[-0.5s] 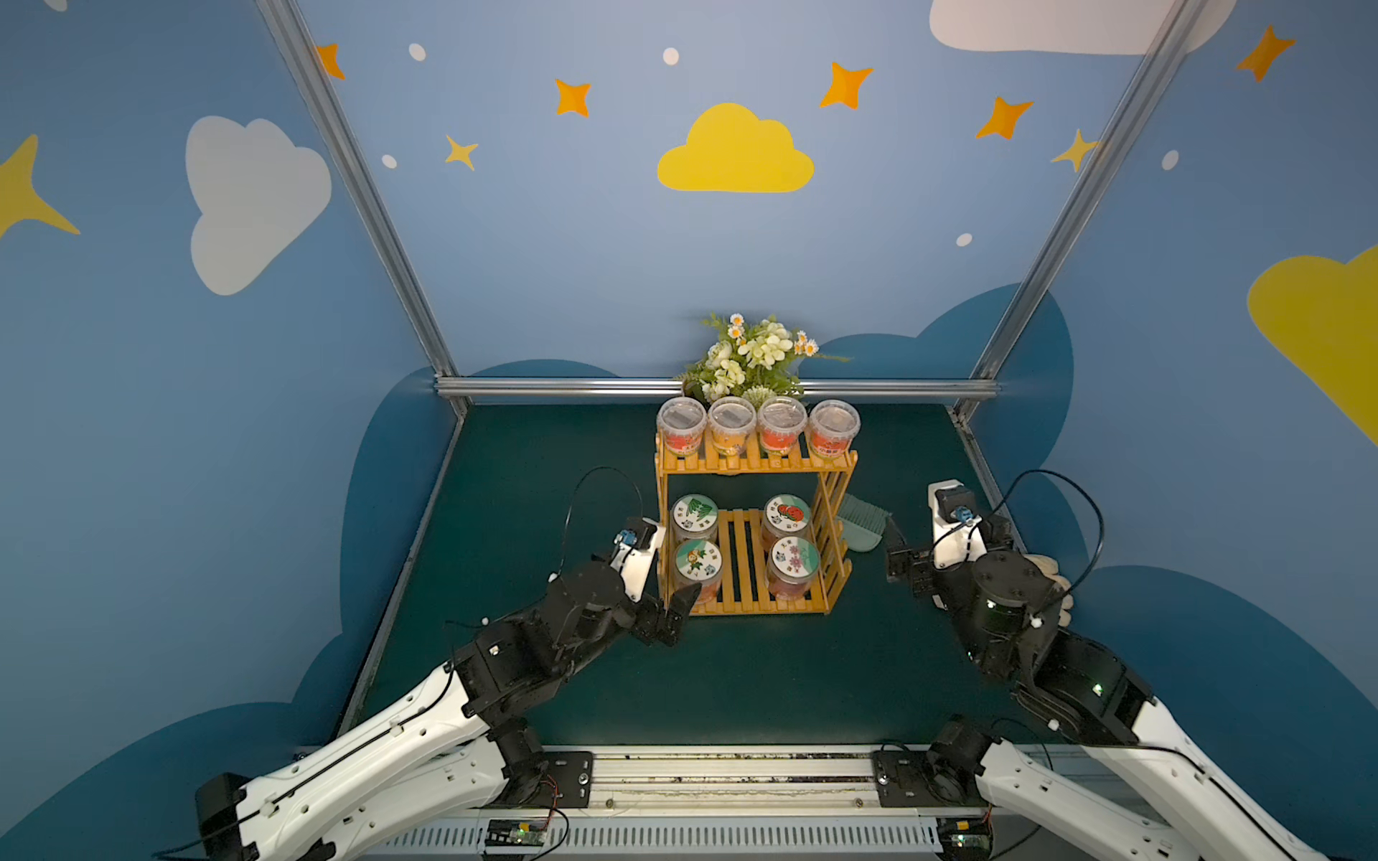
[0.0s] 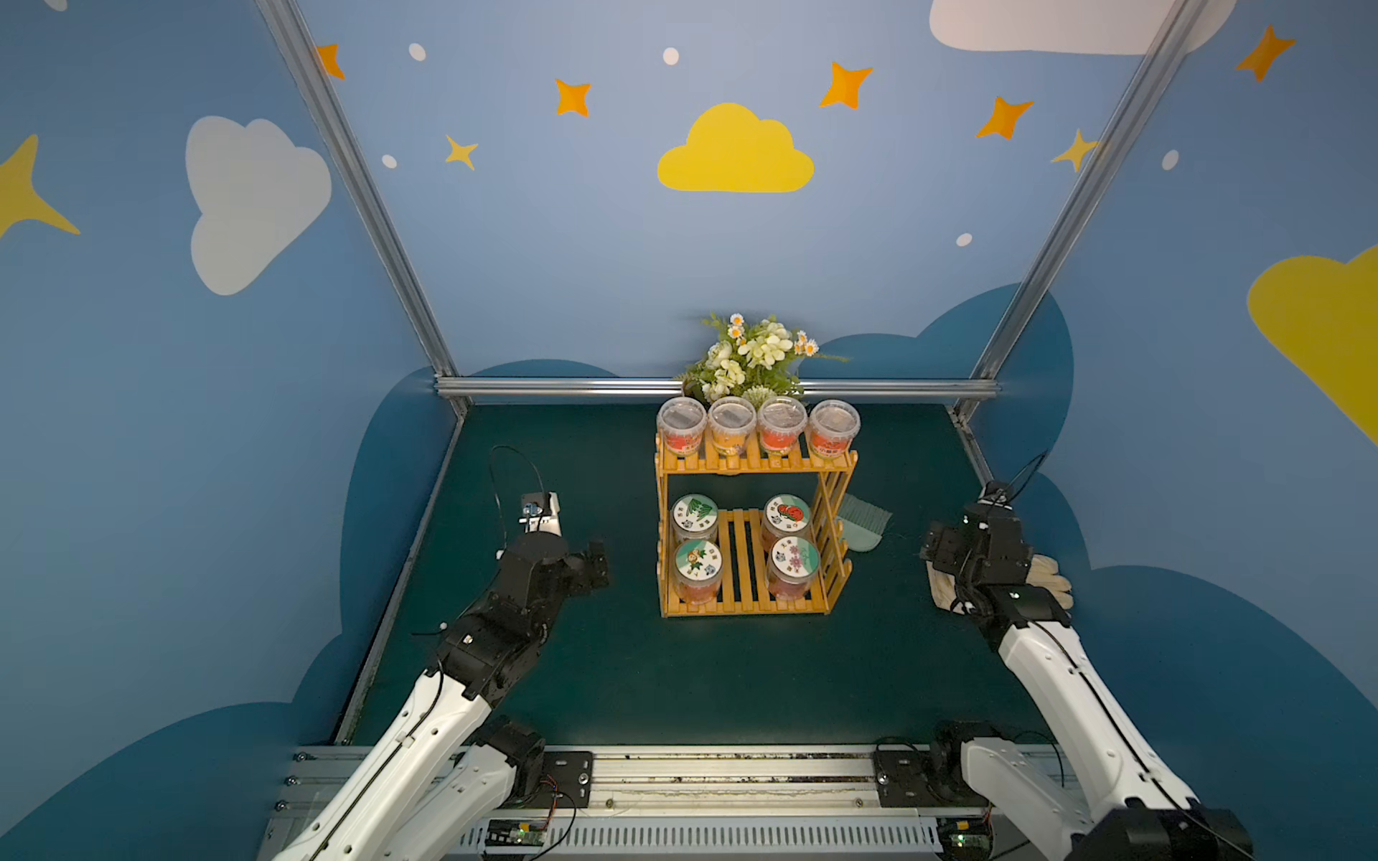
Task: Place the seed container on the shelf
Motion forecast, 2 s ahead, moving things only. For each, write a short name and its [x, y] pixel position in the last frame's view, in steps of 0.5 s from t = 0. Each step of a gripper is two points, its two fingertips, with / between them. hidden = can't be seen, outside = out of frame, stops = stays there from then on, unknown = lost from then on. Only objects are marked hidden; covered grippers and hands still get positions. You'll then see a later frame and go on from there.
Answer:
left gripper: [536, 495]/[555, 493] [504, 503]/[523, 501] [535, 506]/[554, 504] [524, 497]/[541, 494] [529, 493]/[546, 491]
right gripper: [982, 486]/[1001, 486] [950, 482]/[971, 483] [907, 484]/[928, 486] stops

